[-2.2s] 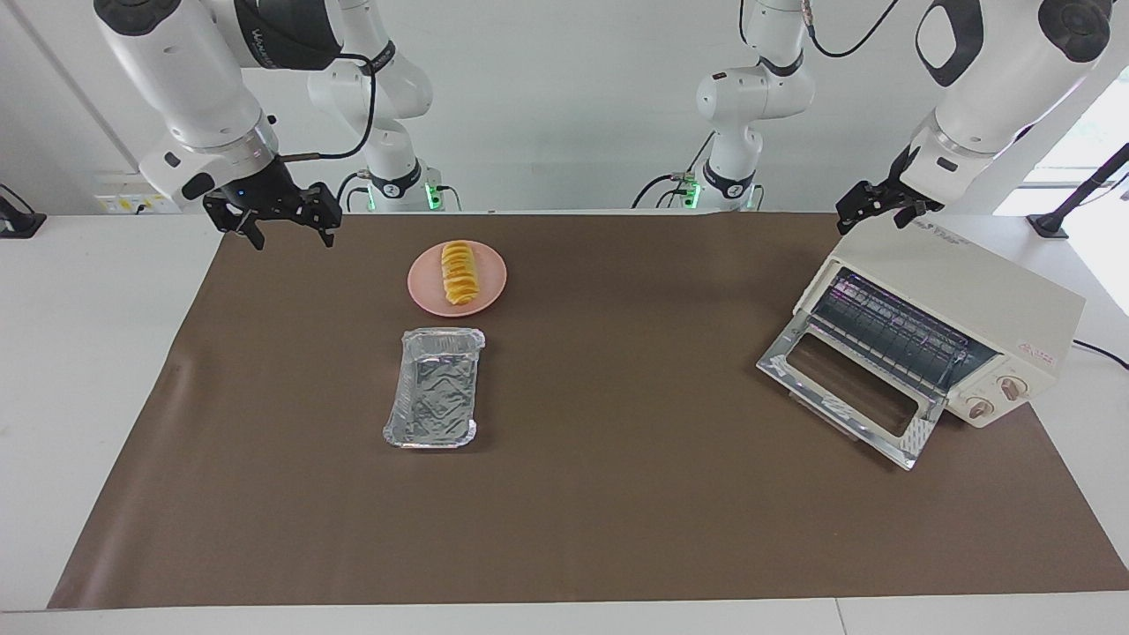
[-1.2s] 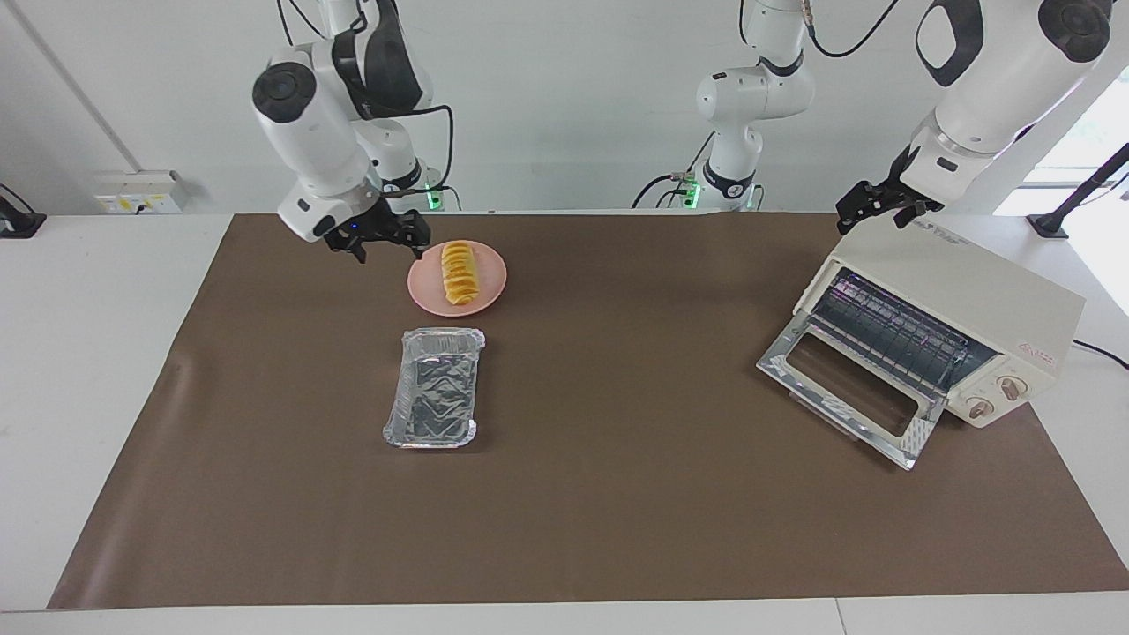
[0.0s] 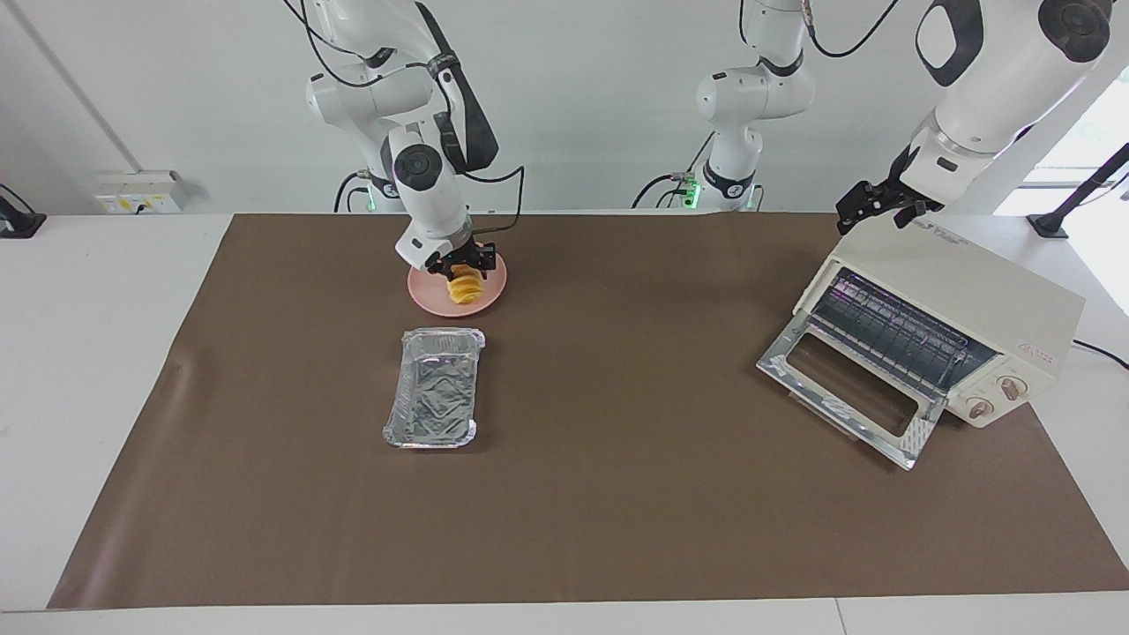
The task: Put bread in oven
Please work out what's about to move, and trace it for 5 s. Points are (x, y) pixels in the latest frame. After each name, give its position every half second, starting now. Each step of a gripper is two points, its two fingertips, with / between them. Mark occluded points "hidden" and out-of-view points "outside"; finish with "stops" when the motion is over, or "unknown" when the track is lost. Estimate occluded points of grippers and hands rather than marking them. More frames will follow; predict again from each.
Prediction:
yellow ridged bread: (462, 273) (465, 272) (438, 266) (422, 326) (433, 379) (442, 381) (448, 390) (448, 392) (448, 392) (443, 389) (457, 398)
robot's right gripper: (451, 278)/(484, 276) (465, 277)/(472, 277) (438, 267)/(442, 267) (414, 333)/(419, 333) (428, 384)/(432, 384) (436, 388)/(439, 388) (431, 394)/(450, 394) (369, 383)/(418, 382) (372, 377)/(415, 378) (392, 381)/(407, 381) (406, 384)/(407, 384)

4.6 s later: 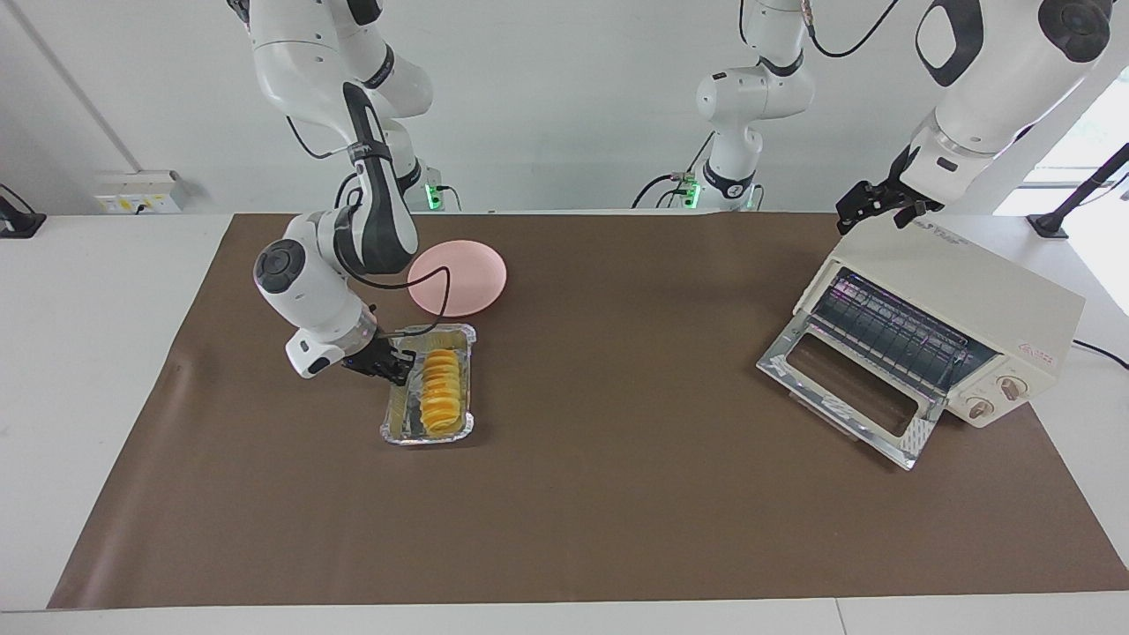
yellow ridged bread: (441, 388) (461, 401) (552, 398) (636, 395) stops
aluminium foil tray: (430, 385) (453, 393) (549, 391) (636, 390) stops
robot's left gripper: (846, 229)/(899, 223) (846, 229)/(899, 223) (846, 229)/(899, 223) (846, 229)/(899, 223) (846, 229)/(899, 223) (846, 229)/(899, 223) (835, 231)/(891, 227) (723, 269)/(781, 271) (582, 358)/(636, 361) (568, 386)/(616, 388) (574, 374)/(611, 376)
robot's right gripper: (397, 381)/(404, 381) (415, 386)/(416, 386) (543, 364)/(544, 364) (595, 384)/(596, 384) (603, 385)/(606, 385) (570, 371)/(613, 367) (439, 338)/(498, 326) (330, 282)/(392, 272) (278, 264)/(341, 260) (252, 262)/(316, 261) (249, 259)/(312, 259)

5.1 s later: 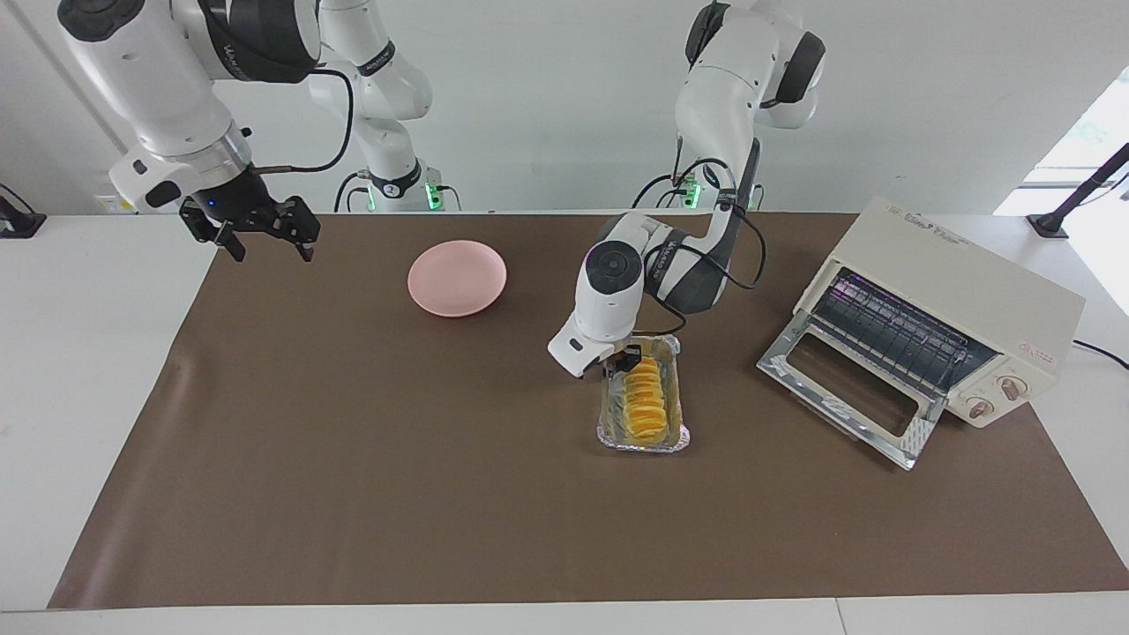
yellow ridged bread: (644, 399) (663, 405) (790, 404) (858, 380) (885, 353) (884, 338) (888, 325) stops
aluminium foil tray: (642, 392) (665, 401) (792, 399) (862, 377) (891, 353) (888, 338) (890, 328) stops
robot's left gripper: (581, 377)/(609, 377) (623, 382)/(623, 382) (748, 390)/(749, 390) (819, 382)/(819, 381) (855, 362)/(856, 362) (855, 343)/(856, 342) (860, 327)/(861, 327) (856, 331)/(860, 328) (850, 349)/(886, 318) (867, 344)/(921, 321) (871, 274)/(930, 263)

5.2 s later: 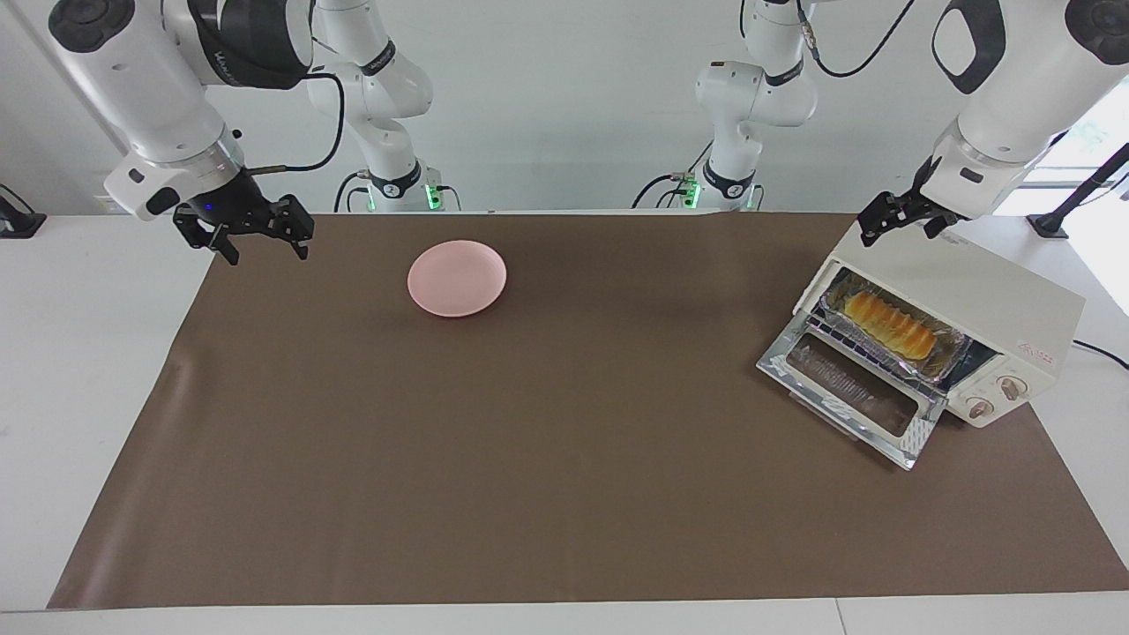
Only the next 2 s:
robot's left gripper: (871, 242)/(930, 234) (858, 200)/(916, 196) (864, 211)/(921, 206) (857, 215)/(915, 211) (856, 225)/(914, 221)

